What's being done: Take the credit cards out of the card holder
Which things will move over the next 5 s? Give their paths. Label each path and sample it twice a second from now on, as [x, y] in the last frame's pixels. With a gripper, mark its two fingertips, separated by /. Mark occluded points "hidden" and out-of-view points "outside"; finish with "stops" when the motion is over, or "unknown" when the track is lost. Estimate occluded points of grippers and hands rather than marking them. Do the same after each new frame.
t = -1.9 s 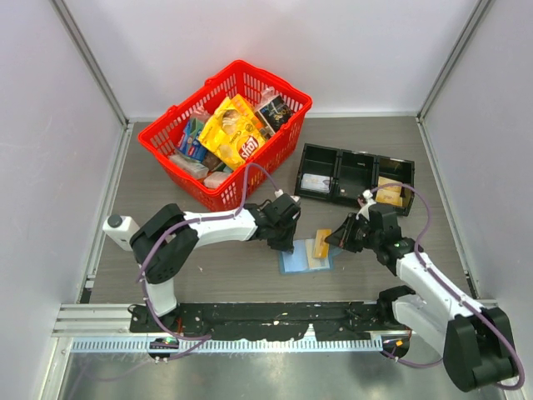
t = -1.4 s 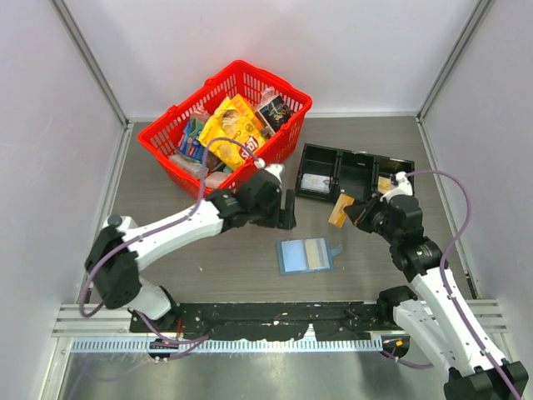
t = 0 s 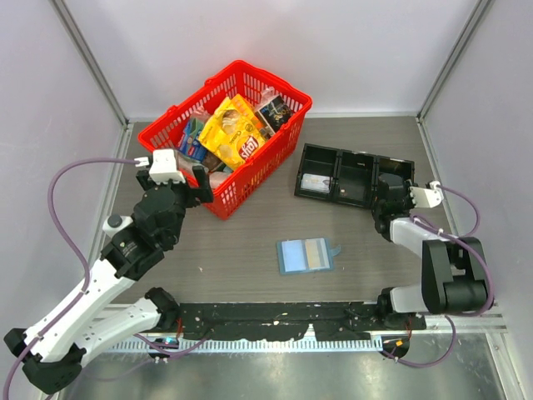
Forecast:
robot's left gripper: [172, 175]/[207, 172] [171, 174]/[206, 172] [173, 175]/[208, 173] [192, 175]/[226, 176] [245, 197]/[277, 203] [267, 226]/[296, 234] [272, 242]/[293, 249] [276, 247]/[288, 250] [280, 249]/[286, 250] stops
robot's right gripper: [399, 187]/[399, 187] [395, 185]/[395, 186] [393, 171]/[400, 187] [361, 175]/[382, 188] [313, 226]/[330, 227] [314, 244]/[328, 245] [316, 249]/[327, 249] [317, 250]/[326, 251] [314, 250]/[319, 250] [309, 251]/[319, 251] [309, 250]/[323, 250]

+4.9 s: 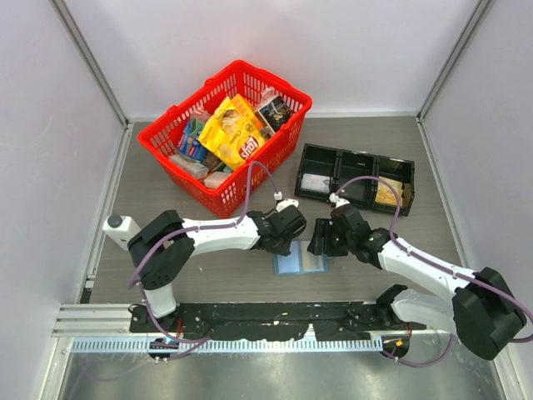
gold credit card: [311, 256] [311, 256] [311, 256] [307, 255] [302, 253] [298, 253] [294, 255] stops
robot's left gripper: [280, 249]/[285, 251] [281, 250]/[285, 251] [281, 250]/[285, 251] [281, 250]/[285, 251] [281, 250]/[285, 251] [275, 249]/[279, 250] [270, 243]/[275, 244] [278, 245]/[282, 246] [280, 253]/[282, 253] stops
robot's right gripper: [309, 249]/[323, 249] [310, 250]/[320, 250] [311, 250]/[321, 250] [310, 250]/[316, 250] [298, 245]/[302, 245] [291, 251]/[299, 251] [284, 256]/[299, 256] [288, 249]/[301, 249] [297, 251]/[303, 252] [296, 255]/[300, 256] [298, 256]/[299, 257]

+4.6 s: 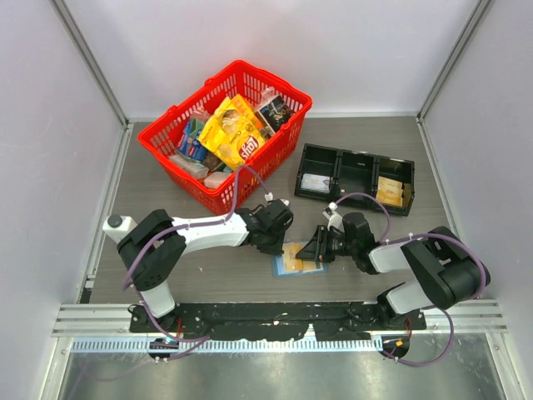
gold credit card: [292, 257] [292, 257] [296, 256] [303, 249] [310, 241] [322, 230] [357, 196] [384, 180] [396, 182] hidden [389, 192]
robot's left gripper: [279, 254]/[280, 254] [280, 254]/[280, 254] [280, 254]/[280, 254] [280, 254]/[280, 254] [280, 253]/[280, 253] [272, 242]/[282, 244] [209, 173]/[242, 174] [155, 187]/[191, 181] [146, 185]/[182, 177] [145, 185]/[181, 177] [158, 184]/[193, 178]
robot's right gripper: [296, 256]/[299, 257] [299, 256]/[299, 256] [302, 255]/[302, 255] [299, 254]/[301, 255] [308, 248]/[308, 248] [324, 227]/[324, 227] [357, 188]/[357, 188] [396, 183]/[396, 183] [396, 190]/[396, 190] [391, 183]/[391, 195] [389, 171]/[397, 195]

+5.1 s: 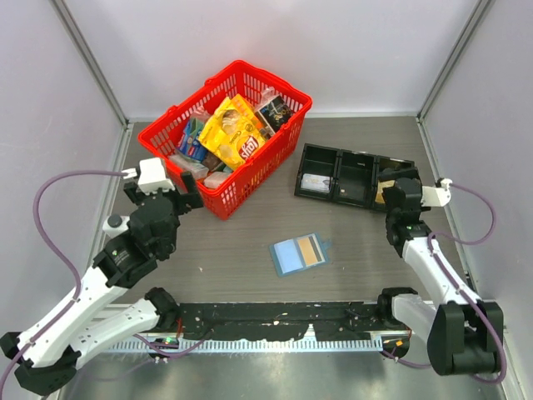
gold credit card: [310, 251] [310, 251] [310, 251] [310, 251] [308, 251] [304, 251] [298, 251] [292, 253] stops
robot's left gripper: [160, 184]/[195, 178] [207, 192]/[240, 190] [254, 216]/[285, 223] [264, 238]/[292, 249] [265, 250]/[284, 257] [270, 252]/[284, 257] [271, 252]/[283, 256] [261, 248]/[275, 250] [263, 243]/[276, 245] [273, 249]/[277, 250] [274, 253]/[276, 253]
robot's right gripper: [387, 171]/[396, 195] [336, 202]/[354, 209] [307, 234]/[319, 234] [308, 244]/[320, 244] [309, 249]/[319, 248] [308, 249]/[313, 249] [298, 247]/[302, 247] [286, 254]/[291, 254] [280, 254]/[290, 253] [294, 246]/[299, 246] [295, 250]/[298, 251]

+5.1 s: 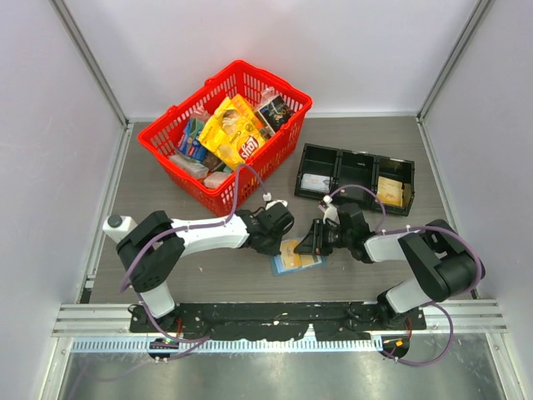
gold credit card: [291, 254] [291, 253] [291, 253] [292, 253] [294, 252] [305, 247] [317, 223] [343, 187] [385, 170] [394, 181] hidden
robot's left gripper: [274, 253]/[276, 253] [273, 252]/[276, 252] [278, 250]/[281, 250] [279, 251]/[280, 252] [280, 251]/[280, 251] [280, 251]/[280, 251] [269, 239]/[285, 242] [226, 191]/[258, 195] [169, 197]/[203, 194] [153, 201]/[187, 195] [161, 201]/[194, 196]
robot's right gripper: [295, 251]/[297, 251] [296, 251]/[296, 251] [296, 251]/[296, 251] [296, 251]/[297, 251] [297, 251]/[297, 251] [312, 244]/[312, 244] [322, 225]/[322, 225] [347, 186]/[347, 186] [391, 173]/[391, 173] [399, 185]/[399, 185] [392, 183]/[393, 189]

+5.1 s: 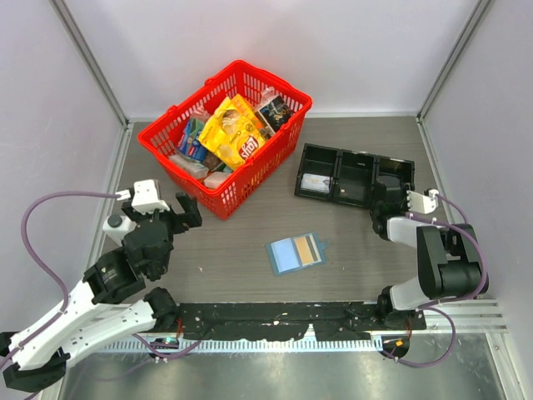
gold credit card: [306, 250] [306, 250] [306, 250] [307, 251] [306, 251] [303, 251] [301, 250] [296, 251] [291, 254] stops
robot's left gripper: [162, 201]/[195, 196] [190, 199]/[223, 198] [242, 216]/[274, 221] [258, 235]/[286, 241] [269, 243]/[288, 247] [274, 249]/[283, 251] [276, 249]/[283, 251] [276, 249]/[283, 251] [269, 246]/[277, 247] [276, 243]/[283, 243] [281, 249]/[283, 249]
robot's right gripper: [392, 182]/[393, 190] [379, 171]/[388, 190] [312, 212]/[330, 215] [305, 243]/[319, 243] [307, 250]/[318, 249] [307, 251]/[313, 250] [303, 252]/[309, 251] [291, 252]/[300, 251] [283, 259]/[294, 257] [288, 244]/[298, 243] [295, 249]/[300, 250]

